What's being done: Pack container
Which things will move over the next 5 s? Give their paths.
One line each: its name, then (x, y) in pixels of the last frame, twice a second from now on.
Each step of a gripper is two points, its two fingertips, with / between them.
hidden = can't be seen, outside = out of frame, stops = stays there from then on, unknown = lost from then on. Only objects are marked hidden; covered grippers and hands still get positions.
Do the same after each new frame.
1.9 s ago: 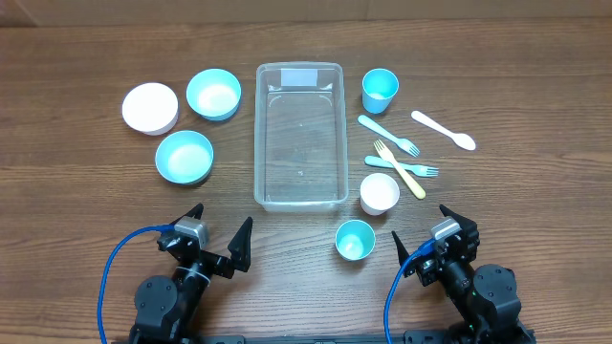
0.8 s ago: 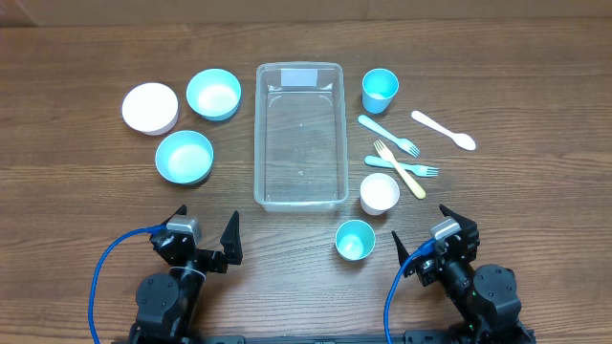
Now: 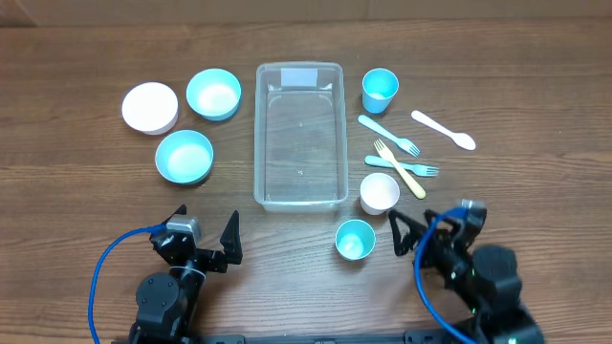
blue cup: (380, 91) (380, 91) (380, 91) (356, 78) (333, 64) (295, 98) (286, 96) (283, 97) stops
robot's right gripper: (391, 213)/(423, 216) (383, 78)/(425, 82) (385, 85)/(418, 88) (387, 92)/(401, 94) (404, 42)/(404, 42) (307, 98)/(308, 98) (294, 92)/(294, 92) (295, 97)/(295, 97) (294, 102)/(297, 102) (282, 101)/(310, 98) (334, 85)/(374, 85)

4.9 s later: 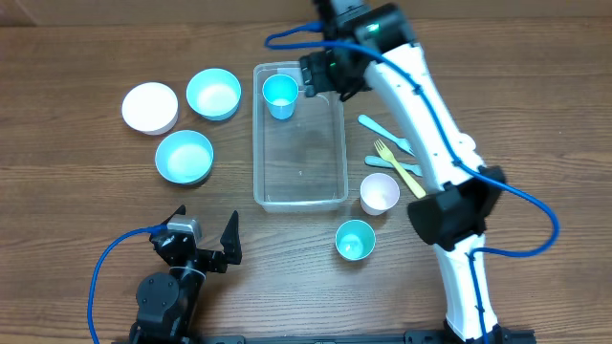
white cup: (380, 194) (380, 194) (380, 194) (388, 148) (335, 109) (282, 85) (283, 84) (279, 91) stops
robot's right gripper: (311, 87)/(349, 86) (378, 125)/(424, 124) (382, 188)/(420, 191) (394, 197)/(394, 197) (324, 64)/(324, 64) (291, 70)/(291, 70) (304, 84)/(305, 84) (291, 84)/(315, 83) (335, 120)/(364, 118) (372, 246)/(400, 244) (353, 233)/(376, 231)

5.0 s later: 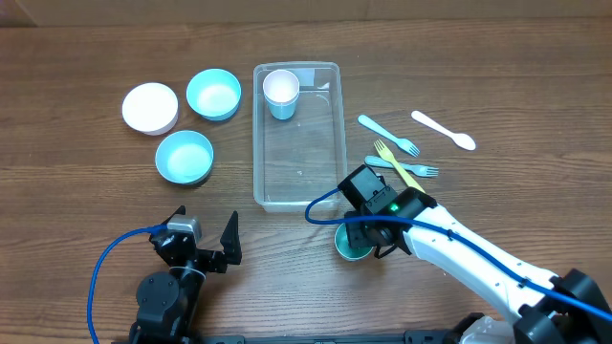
teal cup: (355, 240) (352, 198) (324, 144) (290, 88) (280, 80) stops
robot's left gripper: (187, 208)/(235, 213) (187, 208)/(235, 213) (187, 208)/(235, 213) (187, 208)/(235, 213) (187, 208)/(235, 213) (187, 208)/(235, 213) (187, 208)/(235, 213) (187, 208)/(235, 213) (187, 208)/(235, 213) (172, 205)/(223, 206) (116, 121)/(173, 117)
robot's right gripper: (353, 233)/(376, 231) (374, 217)/(374, 217) (297, 115)/(297, 115) (293, 69)/(293, 69) (300, 81)/(301, 81) (286, 74)/(323, 72) (344, 111)/(396, 105) (413, 219)/(472, 211) (419, 227)/(478, 220) stops

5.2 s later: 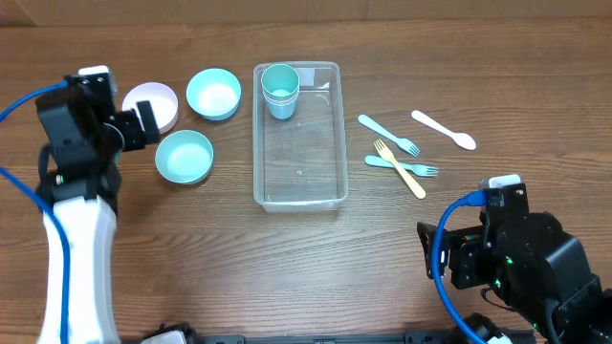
white bowl: (150, 109) (150, 109) (153, 113) (138, 54) (275, 112) (296, 143) (299, 153) stops
light blue bowl: (213, 95) (213, 95) (213, 95) (213, 95) (213, 95) (213, 95) (213, 95) (213, 95) (212, 93) (210, 90) (264, 98)
robot's left gripper: (94, 116)/(149, 108) (108, 112)/(150, 103) (137, 116)/(137, 116) (115, 61)/(115, 61) (284, 108)/(284, 108) (273, 141)/(274, 141) (268, 139)/(277, 141) (154, 86)/(185, 85) (175, 93)/(206, 93) (199, 100)/(200, 100) (219, 67)/(219, 67)

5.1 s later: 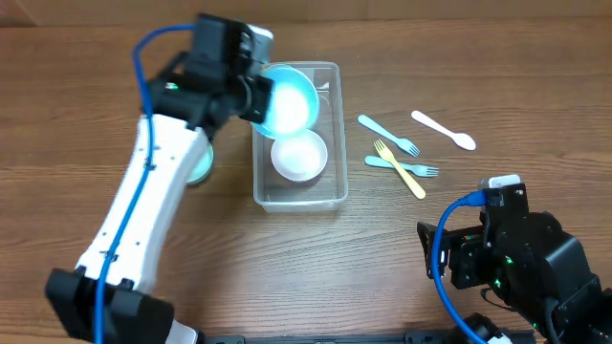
light blue bowl: (282, 101) (303, 143) (298, 153) stops
light teal bowl: (185, 158) (185, 158) (185, 158) (185, 158) (185, 158) (185, 158) (213, 150) (283, 132) (319, 129) (303, 149) (298, 153)
robot's left gripper: (256, 90)/(256, 90) (281, 138)/(282, 138) (269, 138)/(285, 141) (215, 121)/(223, 122) (146, 150)/(174, 147) (152, 161)/(177, 158) (170, 160)/(174, 160) (201, 76)/(201, 76) (300, 118)/(300, 118) (278, 136)/(282, 137) (256, 118)/(305, 132)

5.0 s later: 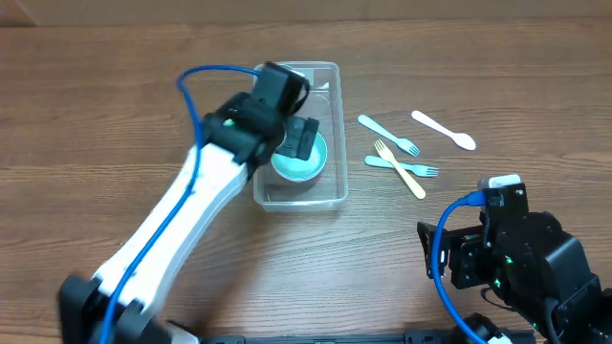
white plastic spoon: (445, 131) (445, 131) (445, 131) (445, 131) (444, 131) (446, 131) (438, 129) (427, 132) (425, 133) (429, 134) (429, 90)
robot's left gripper: (256, 118)/(305, 132) (178, 134)/(229, 156) (185, 133)/(233, 160) stops
robot's right gripper: (419, 227)/(478, 221) (418, 224)/(476, 218) (438, 127)/(491, 139) (443, 122)/(484, 114) (441, 144)/(461, 139) (451, 139)/(453, 139) (444, 125)/(445, 125) (412, 140)/(437, 138) (420, 151)/(443, 153) (427, 152)/(439, 153) (425, 111)/(437, 113)

